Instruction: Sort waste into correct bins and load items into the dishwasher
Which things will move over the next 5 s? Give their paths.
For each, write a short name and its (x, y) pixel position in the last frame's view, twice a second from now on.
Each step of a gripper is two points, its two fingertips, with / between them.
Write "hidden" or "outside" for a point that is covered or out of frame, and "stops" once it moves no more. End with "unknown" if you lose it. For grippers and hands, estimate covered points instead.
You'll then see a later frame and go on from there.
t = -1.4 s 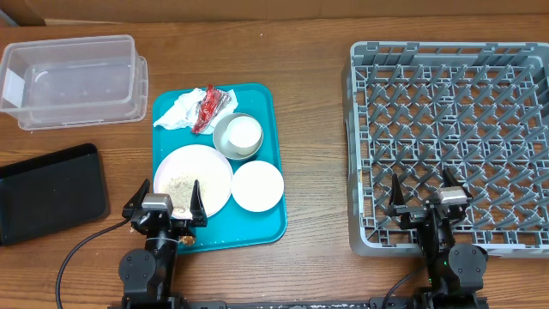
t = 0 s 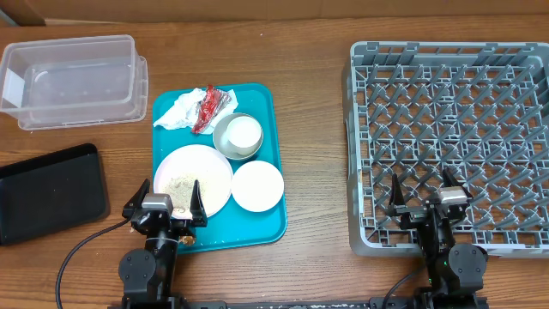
robot's left gripper: (149, 181)/(195, 181) (149, 181)/(195, 181) (149, 181)/(195, 181) (150, 181)/(196, 181) (194, 188)/(225, 195) (171, 190)/(210, 179) (170, 222)/(209, 204) (175, 200)/(214, 186) (159, 239)/(194, 217) (167, 246)/(196, 227) (172, 247)/(198, 230)

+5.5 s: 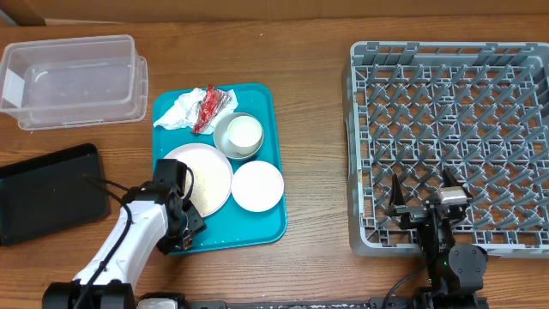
brown food scrap: (181, 239) (181, 237) (178, 226) hidden hidden hidden hidden hidden hidden hidden (34, 229)
black tray: (48, 194) (48, 194) (48, 194) (48, 194) (48, 194) (48, 194) (49, 194) (55, 197) (58, 202) stops
robot's left gripper: (174, 242)/(194, 229) (179, 240)/(188, 235) (169, 211)/(176, 205) (74, 171)/(79, 159) (50, 209)/(61, 174) (92, 190)/(92, 189) (106, 201)/(106, 201) (107, 225)/(107, 225) (99, 239)/(99, 239) (81, 228)/(83, 224) (113, 186)/(137, 150)

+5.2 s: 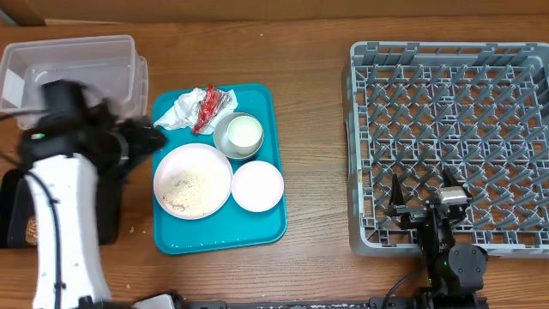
large pinkish-white plate: (193, 181) (193, 181) (193, 181) (193, 181) (193, 181) (194, 181) (197, 180) (195, 182) (193, 183) (188, 183) (181, 181)
small white dish: (257, 186) (257, 186) (257, 187) (257, 189) (259, 202) (259, 208) (259, 208) (259, 210) (259, 212) (255, 213) (251, 215)
grey bowl: (238, 136) (238, 136) (239, 136) (253, 137) (253, 137) (253, 136) (253, 136) (253, 136) (253, 136) (250, 137) (246, 138)
white cup: (244, 134) (244, 134) (247, 133) (262, 129) (259, 134) (258, 136) (258, 136) (258, 136) (258, 136) (255, 138) (250, 140)
robot's left gripper: (141, 160)/(169, 140) (208, 146)/(208, 146) (227, 156)/(227, 156) (232, 166)/(232, 166) (238, 182)/(238, 182) (216, 179)/(227, 176) (217, 182)/(233, 179) (221, 175)/(241, 170) (227, 186)/(237, 184) (225, 184)/(225, 184) (216, 173)/(216, 173)

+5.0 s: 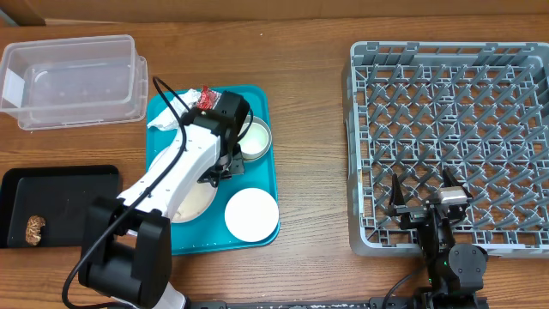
large pinkish-white plate: (182, 183) (151, 164) (96, 162) (76, 173) (63, 168) (51, 162) (48, 159) (67, 166) (116, 154) (144, 165) (170, 178)
white rice: (179, 193) (150, 175) (97, 174) (82, 196) (79, 203) (76, 209) stops
robot's left gripper: (217, 174)/(217, 174) (189, 145)/(189, 145) (121, 133)/(121, 133) (85, 140)/(85, 140) (52, 141)/(52, 141) (34, 146)/(34, 146) (25, 142)/(25, 142) (38, 151)/(38, 151) (107, 136)/(107, 136) (187, 153)/(187, 153) (212, 167)/(214, 166)

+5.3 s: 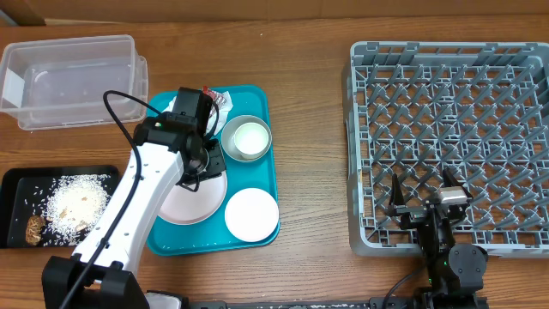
crumpled white napkin: (190, 112) (190, 112) (190, 112) (190, 112) (177, 89) (154, 49) (110, 32) (82, 54) (82, 84) (81, 96) (81, 96)
red wrapper: (204, 110) (204, 110) (204, 110) (204, 110) hidden hidden (75, 52) (82, 61) (93, 76) hidden (98, 82)
robot's left gripper: (201, 173)/(214, 169) (185, 124)/(220, 113) (161, 78)/(204, 73) (177, 100)/(215, 99) (198, 113)/(210, 113) (191, 67)/(191, 67) (73, 17)/(81, 15) (37, 47)/(77, 26) (27, 37)/(69, 6) (184, 92)/(198, 85) (228, 125)/(247, 122)

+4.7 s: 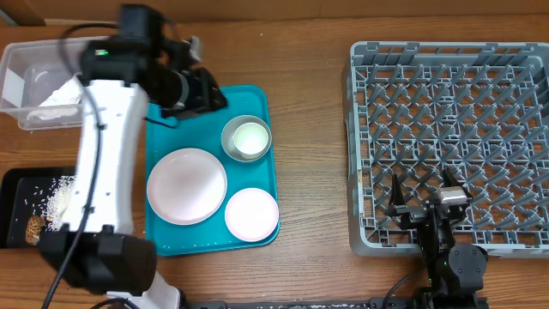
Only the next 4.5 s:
robot's left gripper: (213, 110)/(230, 105) (231, 129)/(249, 127) (222, 126)/(243, 123) (197, 101)/(221, 91) (162, 126)/(198, 104) (142, 125)/(178, 105) (84, 144)/(117, 116) stops
robot's right gripper: (394, 176)/(443, 170) (394, 176)/(443, 170) (394, 176)/(443, 170) (394, 176)/(443, 170) (394, 176)/(443, 170) (394, 176)/(443, 170) (394, 176)/(443, 170) (371, 186)/(416, 164) (352, 266)/(383, 214) (363, 220)/(380, 151)

